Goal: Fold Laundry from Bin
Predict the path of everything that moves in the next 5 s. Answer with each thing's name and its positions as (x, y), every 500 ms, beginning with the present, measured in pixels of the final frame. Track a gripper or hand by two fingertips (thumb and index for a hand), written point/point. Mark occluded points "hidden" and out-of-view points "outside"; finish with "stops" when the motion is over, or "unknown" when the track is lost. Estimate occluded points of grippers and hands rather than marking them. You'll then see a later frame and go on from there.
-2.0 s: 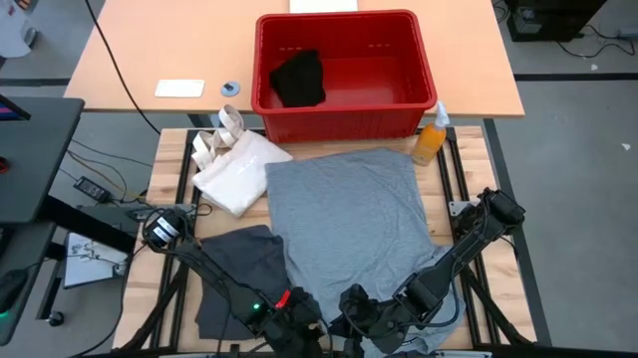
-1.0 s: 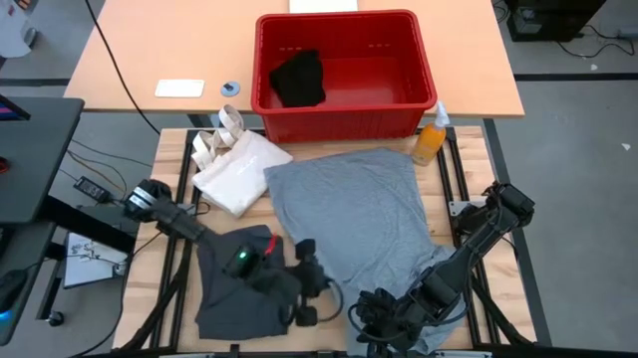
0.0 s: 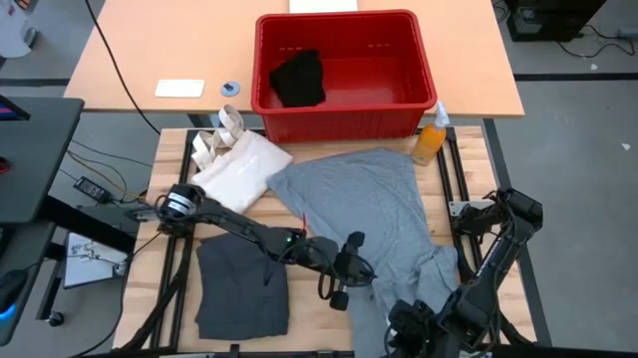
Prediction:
robot's left gripper: (380, 278)/(380, 278) (387, 273)/(386, 274) (388, 268)/(387, 274) (389, 271)/(383, 289) (365, 241)/(364, 257) (296, 203)/(297, 214) (285, 187)/(281, 197) (281, 178)/(276, 188) (275, 182)/(270, 190) (273, 188)/(267, 194) (265, 188)/(265, 188)
robot's right gripper: (394, 349)/(394, 348) (397, 340)/(397, 339) (400, 341)/(405, 336) (406, 347)/(414, 339) (403, 317)/(411, 308) (387, 283)/(392, 272) (375, 241)/(378, 230) (369, 218)/(373, 209) (364, 209)/(370, 201) stops

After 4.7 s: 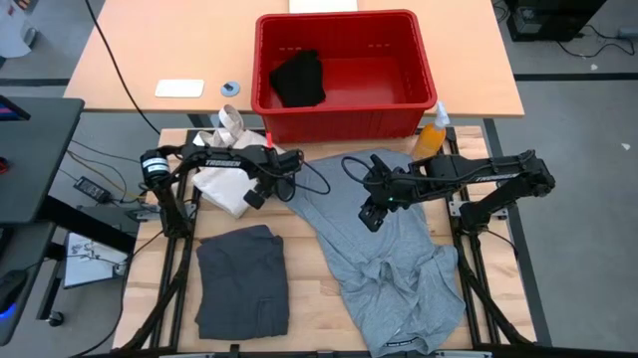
human hand: outside outside outside outside outside outside (312, 355)/(309, 346) (314, 355)/(311, 347) (322, 356)/(319, 349) (329, 356)/(326, 347) outside
robot's left gripper: (275, 185)/(270, 191) (268, 182)/(268, 182) (303, 146)/(303, 146) (321, 145)/(321, 145) (331, 146)/(331, 146) (334, 154)/(334, 154) (334, 145)/(334, 145) (335, 146)/(335, 147) (342, 150)/(341, 152) (349, 150)/(347, 157) (339, 143)/(340, 158)
robot's right gripper: (362, 209)/(368, 201) (363, 208)/(370, 200) (380, 230)/(385, 222) (372, 273)/(374, 266) (381, 271)/(385, 265) (397, 286)/(400, 280) (409, 296)/(412, 290) (405, 299)/(409, 294) stops

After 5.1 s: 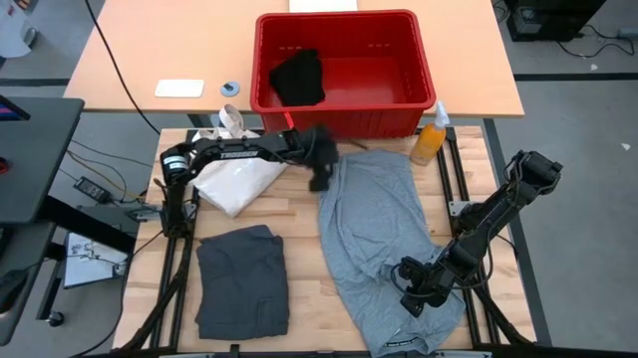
robot's left gripper: (333, 160)/(334, 174) (328, 189)/(329, 199) (316, 190)/(317, 198) (307, 176)/(310, 185) (308, 171)/(310, 180) (309, 189)/(311, 198) (307, 191)/(308, 201) stops
robot's right gripper: (404, 305)/(407, 301) (387, 281)/(389, 277) (366, 263)/(367, 259) (360, 276)/(361, 271) (360, 287)/(367, 277) (371, 266)/(383, 259) (361, 263)/(372, 253) (364, 274)/(374, 264) (368, 281)/(376, 272) (370, 278)/(374, 273) (382, 282)/(383, 282)

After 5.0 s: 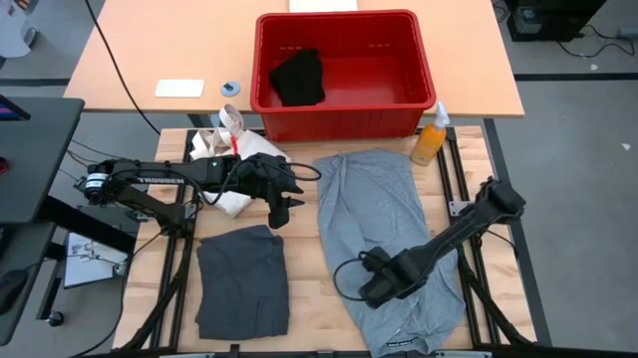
robot's left gripper: (304, 193)/(304, 203) (304, 193)/(305, 203) (310, 193)/(311, 204) (325, 186)/(327, 195) (338, 170)/(340, 184) (339, 158)/(341, 172) (337, 162)/(338, 175) (337, 163)/(338, 174) (340, 163)/(341, 172) (343, 165)/(343, 166) (342, 159)/(342, 160)
robot's right gripper: (382, 282)/(383, 282) (410, 293)/(411, 292) (409, 290)/(412, 289) (398, 304)/(409, 300) (384, 299)/(395, 297) (385, 297)/(396, 294) (382, 289)/(393, 287) (379, 291)/(390, 289) (374, 290)/(384, 288) stops

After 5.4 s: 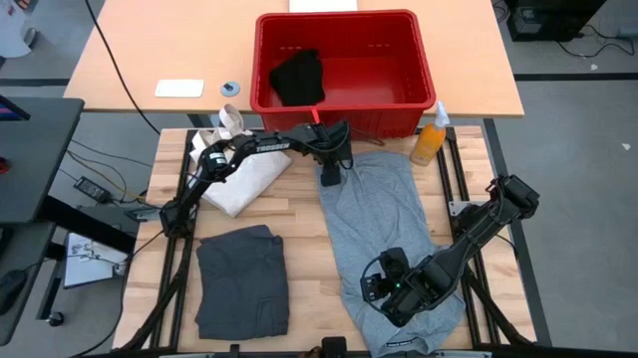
human hand: (322, 356)/(318, 348) outside outside (330, 355)/(325, 341) (329, 353)/(323, 334) (328, 352)/(322, 333) outside outside outside outside outside
robot's left gripper: (336, 159)/(337, 170) (343, 160)/(343, 169) (340, 162)/(340, 162) (344, 150)/(344, 150) (341, 143)/(341, 144) (339, 137)/(342, 148) (332, 162)/(336, 178) (346, 201)/(344, 214) (337, 210)/(334, 220) (310, 223)/(310, 232) (310, 226)/(309, 235)
robot's right gripper: (371, 285)/(382, 284) (370, 286)/(381, 285) (370, 286)/(381, 284) (371, 287)/(382, 286) (370, 288)/(381, 287) (372, 291)/(383, 290) (384, 332)/(392, 324) (385, 355)/(391, 349) outside/(407, 356) (395, 337)/(402, 333) (387, 332)/(392, 317)

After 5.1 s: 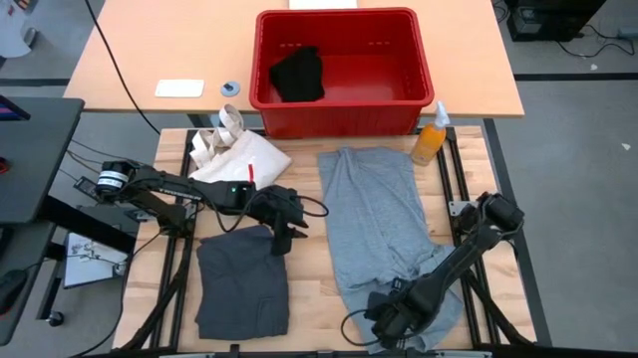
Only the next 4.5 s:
robot's left gripper: (308, 228)/(307, 237) (301, 236)/(300, 245) (298, 236)/(297, 245) (296, 236)/(295, 245) (295, 236)/(294, 245) (295, 236)/(294, 245) (295, 236)/(294, 245) (300, 234)/(298, 242) (319, 215)/(320, 223) (326, 183)/(328, 191)
robot's right gripper: (390, 330)/(393, 314) (400, 329)/(400, 314) (398, 329)/(396, 315) (398, 328)/(396, 317) (398, 331)/(398, 331) (398, 354)/(398, 354) outside outside (383, 337)/(388, 329) (378, 326)/(385, 319)

